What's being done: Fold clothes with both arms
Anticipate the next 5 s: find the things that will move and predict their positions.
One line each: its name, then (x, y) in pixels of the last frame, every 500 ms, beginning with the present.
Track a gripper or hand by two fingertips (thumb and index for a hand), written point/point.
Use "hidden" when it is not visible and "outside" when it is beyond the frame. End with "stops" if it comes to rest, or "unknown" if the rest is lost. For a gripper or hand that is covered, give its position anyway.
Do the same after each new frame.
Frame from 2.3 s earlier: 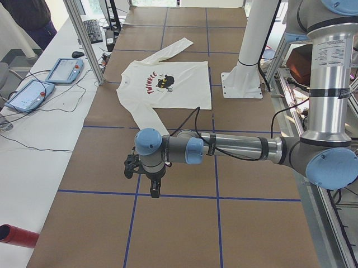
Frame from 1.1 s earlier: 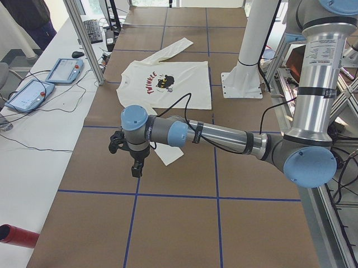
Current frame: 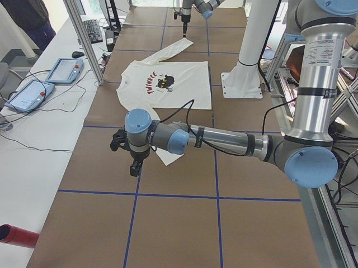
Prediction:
reacher stick with green handle: hidden hidden hidden hidden hidden (12, 17) hidden hidden hidden (10, 25) (17, 32)
human hand on the left: outside outside outside outside outside (16, 30)/(15, 35) outside outside outside (3, 53)/(3, 57) (3, 53)/(3, 57)
human hand on the right: outside outside outside outside outside (11, 3)/(15, 5) (18, 11)/(22, 13) (25, 19)/(28, 22) (32, 27)/(34, 31) stops
robot's right gripper: (184, 38)/(185, 34) (187, 41)/(187, 37) (188, 43)/(188, 37) (189, 43)/(189, 38) (189, 43)/(189, 40) (187, 42)/(187, 42) (178, 41)/(178, 41) (159, 41)/(159, 41) (135, 46)/(135, 46) (133, 67)/(133, 67) (138, 81)/(138, 81)

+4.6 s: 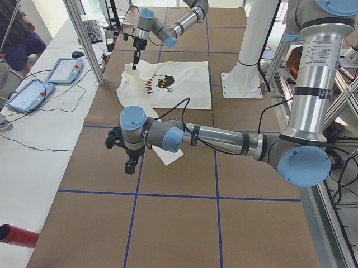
reacher stick with green handle: (10, 25) (18, 33) (26, 40) (34, 48) (35, 48) (36, 47) (36, 47) (36, 47) (36, 45) (35, 42) (26, 42)
robot's left gripper: (133, 171)/(141, 154) (133, 172)/(141, 155) (131, 178)/(139, 160) (128, 176)/(133, 158) (147, 169)/(147, 153) (164, 159)/(160, 145) (176, 160)/(171, 147) (179, 163)/(174, 150) (178, 163)/(173, 151) (176, 160)/(173, 154) (174, 153)/(174, 153)
robot's right gripper: (134, 69)/(133, 69) (139, 82)/(139, 81) (140, 86)/(141, 82) (142, 80)/(144, 76) (149, 61)/(151, 55) (156, 43)/(156, 37) (158, 40)/(158, 34) stops

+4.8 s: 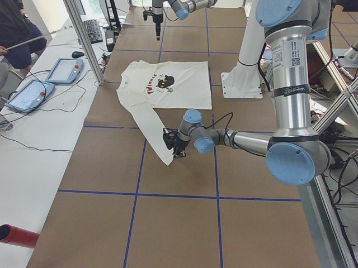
cream long-sleeved shirt with cat print: (158, 95) (158, 94) (160, 91) (161, 87) (162, 84) stops
reacher stick with green handle: (35, 39) (10, 48) (14, 55) (20, 62) (13, 64) (13, 63) (20, 62) (18, 64) (16, 65) (14, 67) (11, 68)
human hand on the left: (7, 50)/(7, 54) (12, 49)/(13, 54) (11, 48)/(12, 53) (10, 48)/(10, 52) (9, 49)/(9, 54) (9, 49)/(8, 54) (8, 46)/(8, 51) (8, 47)/(7, 52) (7, 47)/(5, 52) (9, 47)/(9, 52) (12, 47)/(14, 52)
robot's left gripper: (175, 155)/(174, 155) (171, 143)/(171, 142) (146, 109)/(146, 108) (133, 69)/(133, 68) (137, 48)/(137, 48) (143, 53)/(143, 53) (151, 54)/(150, 49) (152, 58)/(150, 47) (156, 69)/(156, 59) (166, 87)/(167, 76) (174, 94)/(175, 83)
robot's right gripper: (159, 41)/(159, 35) (160, 40)/(160, 34) (165, 34)/(165, 28) (168, 29)/(169, 24) (169, 28)/(170, 23) (169, 28)/(170, 23) (169, 28)/(170, 23) (169, 29)/(170, 23) (172, 35)/(174, 30) (183, 47)/(185, 42) (195, 58)/(196, 52)

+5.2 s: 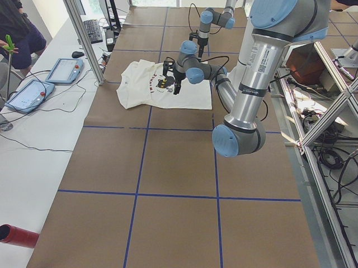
reacher stick with green handle: (10, 68) hidden hidden hidden (17, 56) hidden hidden hidden hidden hidden (22, 63)
human hand on the left: (14, 47)/(17, 52) outside outside outside outside outside outside outside outside outside (5, 44)/(5, 48)
robot's left gripper: (175, 94)/(176, 83) (175, 93)/(176, 81) (175, 91)/(176, 80) (175, 91)/(176, 80) (175, 91)/(176, 79) (175, 90)/(176, 79) (180, 91)/(179, 79) (200, 95)/(196, 85) (210, 106)/(205, 97) (213, 110)/(208, 102) (214, 111)/(209, 103)
robot's right gripper: (200, 62)/(201, 55) (204, 63)/(205, 56) (205, 63)/(206, 57) (207, 64)/(207, 59) (208, 64)/(208, 60) (208, 63)/(208, 63) (208, 62)/(208, 62) (205, 60)/(205, 60) stops

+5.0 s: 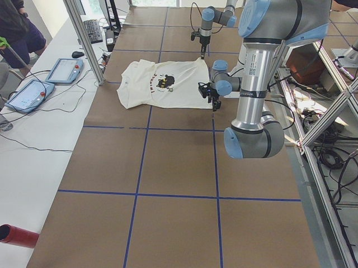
cream long-sleeved shirt with cat print: (165, 84) (165, 84) (165, 84) (165, 84) (165, 83) (167, 82) (174, 81) (176, 81) (173, 82) (169, 83) (166, 84)
reacher stick with green handle: (22, 63) hidden (14, 73) hidden hidden hidden hidden (16, 72) (20, 68) (24, 64) (24, 62)
human hand on the left: (4, 45)/(4, 49) (18, 39)/(18, 45) (15, 43)/(15, 49) (10, 42)/(10, 48) (12, 34)/(12, 39) (13, 27)/(14, 33) (12, 26)/(12, 31) (11, 26)/(12, 32) (12, 32)/(11, 37) (13, 37)/(11, 43) (12, 38)/(10, 44)
robot's left gripper: (214, 111)/(209, 103) (214, 112)/(210, 105) (212, 109)/(210, 106) (210, 109)/(208, 106) (209, 106)/(209, 106) (211, 103)/(210, 103) (216, 97)/(216, 97) (227, 89)/(227, 89) (223, 87)/(223, 87) (199, 87)/(199, 87) (175, 89)/(175, 88)
robot's right gripper: (203, 59)/(203, 59) (202, 59)/(202, 59) (202, 59)/(202, 59) (201, 58)/(201, 58) (201, 58)/(201, 58) (202, 55)/(202, 55) (207, 49)/(207, 49) (217, 43)/(217, 43) (208, 46)/(208, 45) (185, 44)/(185, 44) (169, 46)/(169, 46)

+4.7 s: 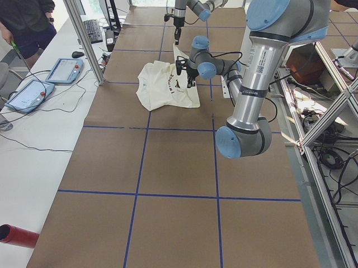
reacher stick with green handle: (25, 63) (23, 62) (20, 61) (18, 60) (12, 64) (6, 67) hidden hidden (36, 25) (35, 26) (34, 28)
robot's left gripper: (189, 88)/(189, 87) (167, 91)/(167, 91) (151, 98)/(151, 98) (144, 105)/(144, 105) (142, 103)/(142, 103) (142, 102)/(142, 102) (141, 104)/(140, 96) (142, 100)/(141, 89) (143, 97)/(142, 86) (144, 95)/(143, 84) (144, 94)/(143, 84)
robot's right gripper: (177, 45)/(177, 45) (163, 47)/(163, 47) (150, 52)/(150, 52) (146, 54)/(147, 54) (146, 55)/(146, 55) (146, 56)/(147, 55) (148, 56)/(152, 52) (166, 58)/(169, 54) (174, 63)/(176, 58) (177, 63)/(177, 61) (183, 58)/(183, 58)

